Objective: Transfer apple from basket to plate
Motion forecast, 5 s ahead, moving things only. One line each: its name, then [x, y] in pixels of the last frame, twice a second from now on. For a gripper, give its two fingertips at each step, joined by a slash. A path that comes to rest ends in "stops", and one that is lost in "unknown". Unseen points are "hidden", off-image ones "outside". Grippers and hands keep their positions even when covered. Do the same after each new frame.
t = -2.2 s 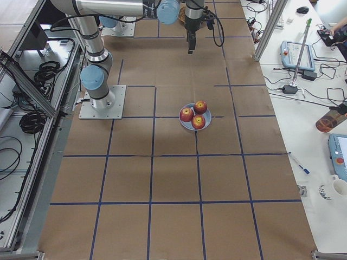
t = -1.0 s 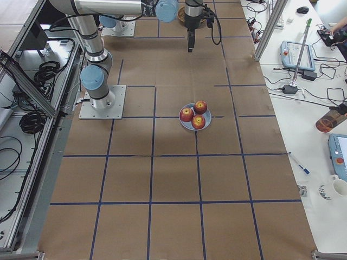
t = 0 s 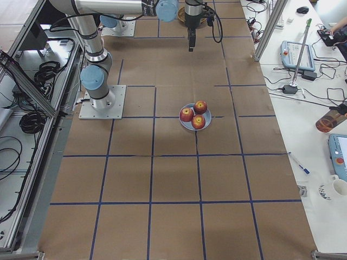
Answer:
red-yellow apple: hidden hidden hidden hidden hidden hidden hidden hidden hidden [188, 41] [187, 49]
robot's left gripper: outside outside/[187, 3] [193, 3]/[189, 10] [193, 8]/[190, 14] [194, 11]/[190, 16] [193, 14]/[190, 20] [194, 16]/[192, 20] [193, 14]/[191, 18] [189, 25]/[189, 30] [186, 41]/[187, 46] [186, 49]/[186, 54]

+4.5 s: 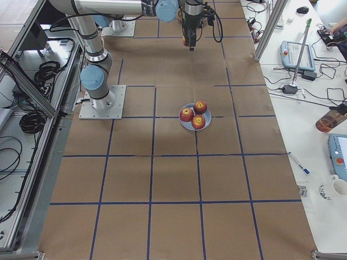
red-yellow apple: [188, 41] [187, 50] [187, 54] stops
robot's left gripper: [186, 41]/[187, 47] [186, 50]/[186, 55] [186, 51]/[186, 57] [186, 51]/[186, 57] [186, 46]/[187, 55] [185, 24]/[185, 32] outside/[178, 4] outside stops
robot's right gripper: [191, 40]/[192, 51] [191, 40]/[192, 51] [191, 40]/[192, 51] [191, 40]/[191, 51] [191, 40]/[191, 51] [191, 40]/[191, 51] [192, 40]/[193, 51] [196, 37]/[196, 48] [195, 39]/[195, 48] [192, 45]/[191, 54] [189, 51]/[188, 60]

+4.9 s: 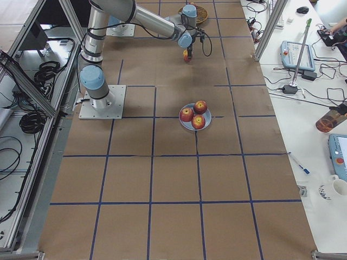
red-yellow apple: [188, 55] [188, 55] [190, 53] [194, 55] [196, 65] [194, 82] [193, 97] [196, 104] [197, 107] stops
robot's right gripper: [189, 51]/[189, 60] [187, 53]/[186, 61] [190, 53]/[189, 59] [195, 49]/[195, 55] [198, 59]/[198, 65] [193, 80]/[194, 87] [192, 99]/[194, 107] [196, 106]/[197, 113] [196, 106]/[197, 114] [195, 107]/[196, 115] [196, 103]/[198, 116]

